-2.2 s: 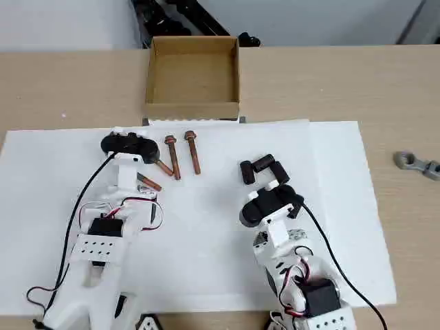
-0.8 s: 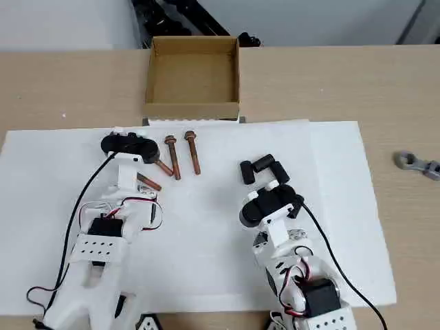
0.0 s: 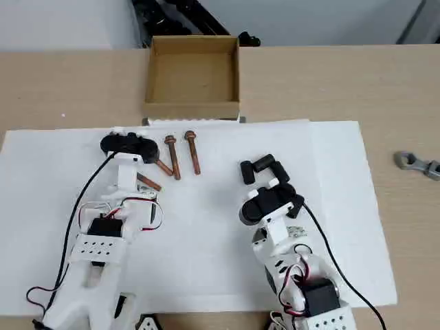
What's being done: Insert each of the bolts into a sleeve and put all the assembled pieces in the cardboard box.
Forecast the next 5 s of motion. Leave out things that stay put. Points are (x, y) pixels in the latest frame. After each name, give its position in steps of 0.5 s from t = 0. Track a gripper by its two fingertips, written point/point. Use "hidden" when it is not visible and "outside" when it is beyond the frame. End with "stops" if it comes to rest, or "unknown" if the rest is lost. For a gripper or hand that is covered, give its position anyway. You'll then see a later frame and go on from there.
left gripper: (131, 164)/(137, 165) (131, 164)/(137, 165) (131, 164)/(137, 165) (131, 164)/(137, 165) (131, 164)/(137, 165) (131, 164)/(137, 165) (131, 164)/(137, 165) (131, 164)/(138, 165) (132, 164)/(138, 165) (130, 164)/(137, 165) (118, 166)/(126, 166)
right gripper: (253, 205)/(260, 202) (256, 199)/(263, 196) (262, 197)/(269, 194) (264, 197)/(271, 195) (267, 197)/(274, 195) (267, 197)/(274, 195) (268, 197)/(275, 195) (270, 190)/(278, 187) (271, 182)/(281, 178) (272, 175)/(282, 170) (266, 177)/(276, 174)

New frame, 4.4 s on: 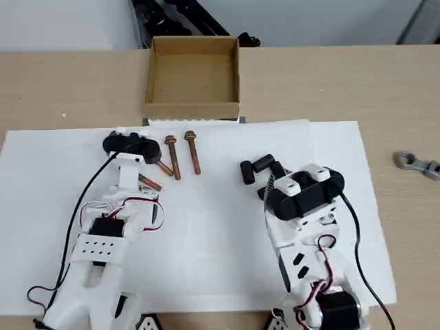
rusty bolt: (140, 177) (140, 177) (140, 177) (140, 177) (140, 177) (140, 177) (137, 181) (132, 188) (119, 179) (104, 167) (104, 167)
left gripper: (132, 164)/(139, 165) (120, 166)/(128, 166) (108, 168)/(117, 167) (107, 170)/(119, 166) (112, 173)/(130, 165) (120, 182)/(139, 168) (123, 187)/(139, 176) (124, 188)/(134, 183) (112, 176)/(121, 172) (98, 161)/(107, 157) (98, 161)/(107, 157)
right gripper: (273, 175)/(283, 170) (267, 177)/(277, 173) (262, 179)/(271, 176) (258, 181)/(267, 179) (256, 182)/(264, 180) (255, 182)/(263, 181) (252, 181)/(263, 180) (247, 180)/(262, 178) (237, 178)/(259, 174) (227, 175)/(254, 170) (230, 181)/(254, 175)

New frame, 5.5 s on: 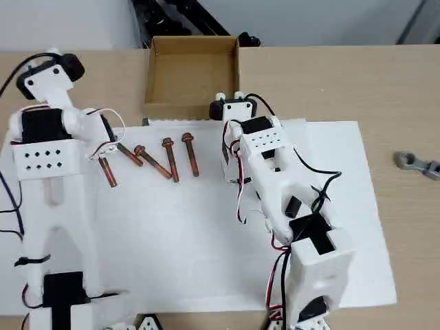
rusty bolt: (104, 167) (104, 167) hidden (129, 98) (154, 67) (150, 67) (146, 71) (150, 85) (158, 93) (167, 100) (182, 108)
black sleeve: (244, 173) hidden hidden hidden hidden (186, 113) (184, 144) (189, 152) (191, 152) stops
left gripper: (98, 161)/(107, 157) (98, 161)/(107, 157) (101, 131)/(110, 128) (122, 91)/(132, 87) (147, 60)/(159, 57) (142, 60)/(155, 57) (139, 66)/(152, 62) (142, 80)/(157, 76) (150, 89)/(165, 86) (158, 96)/(174, 95) (173, 104)/(189, 105)
right gripper: (235, 179)/(251, 174) (228, 167)/(244, 163) (244, 167)/(262, 161) (248, 164)/(266, 157) (236, 117)/(254, 109) (177, 119)/(194, 109) (177, 152)/(193, 140) (180, 159)/(198, 147) (182, 159)/(200, 147) stops

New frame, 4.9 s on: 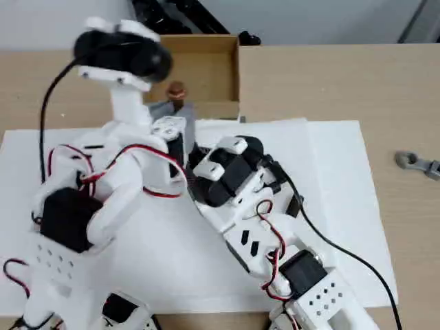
rusty bolt: (182, 107) (183, 114) (173, 113) (166, 114) (167, 113) (176, 117) (177, 117) (178, 119) (184, 128) (201, 145) hidden
black sleeve: (194, 152) (194, 152) (194, 152) (194, 152) (194, 152) (194, 152) (194, 152) (194, 152) (195, 152) (205, 153) hidden
left gripper: (173, 102)/(189, 104) (173, 110)/(190, 111) (163, 110)/(179, 109) (156, 111)/(172, 107) (157, 110)/(174, 106) (166, 113)/(183, 110) (167, 112)/(184, 109) (168, 113)/(186, 110) (171, 120)/(201, 119) (162, 126)/(197, 131) (98, 129)/(109, 128)
right gripper: (184, 159)/(201, 146) (184, 159)/(201, 146) (184, 159)/(201, 146) (184, 159)/(201, 146) (184, 159)/(201, 146) (184, 159)/(201, 146) (184, 159)/(201, 146) (185, 159)/(202, 147) (186, 159)/(203, 147) (194, 156)/(210, 142) (205, 112)/(221, 104)

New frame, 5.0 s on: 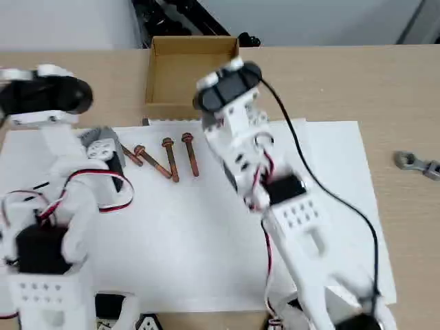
rusty bolt: (124, 150) (124, 150) (124, 150) (124, 150) (124, 150) (124, 150) (122, 152) (119, 157) (115, 161) (100, 138) (90, 147)
left gripper: (98, 129)/(109, 128) (93, 135)/(105, 134) (87, 141)/(100, 141) (91, 143)/(105, 140) (101, 148)/(117, 137) (106, 150)/(125, 132) (107, 153)/(125, 135) (109, 158)/(122, 146) (110, 164)/(119, 157) (93, 135)/(102, 130) (84, 139)/(93, 136)
right gripper: (205, 112)/(221, 104) (206, 98)/(222, 91) (207, 85)/(222, 79) (211, 86)/(230, 80) (242, 102)/(263, 98) (261, 112)/(281, 108) (261, 115)/(282, 112) (262, 120)/(283, 117) (263, 124)/(284, 121) (271, 153)/(292, 150) (276, 172)/(295, 169)

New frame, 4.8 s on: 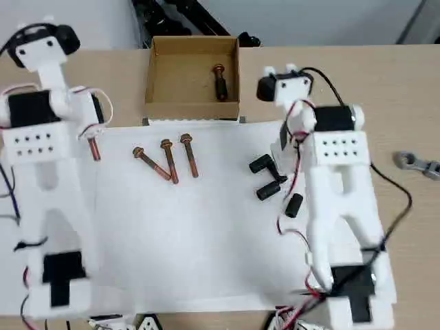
rusty bolt: (91, 139) (89, 158) (89, 159) (88, 160) (88, 160) (88, 160) (88, 160) (88, 159) (87, 153) (86, 136) (85, 119)
black sleeve: (278, 172) (278, 172) (278, 172) (278, 172) (276, 172) (274, 173) (277, 172) hidden (300, 173) hidden hidden
left gripper: (85, 133)/(93, 129) (82, 149)/(92, 146) (82, 150)/(92, 146) (81, 150)/(91, 147) (81, 151)/(91, 147) (81, 151)/(91, 147) (81, 151)/(91, 147) (81, 150)/(91, 147) (80, 145)/(90, 141) (79, 130)/(91, 126) (78, 114)/(91, 111)
right gripper: (276, 167)/(296, 164) (274, 179)/(294, 176) (269, 177)/(291, 173) (264, 175)/(287, 171) (262, 176)/(284, 170) (263, 177)/(282, 170) (269, 173)/(284, 167) (274, 164)/(291, 159) (279, 172)/(299, 167) (227, 160)/(245, 152) (174, 147)/(191, 136)

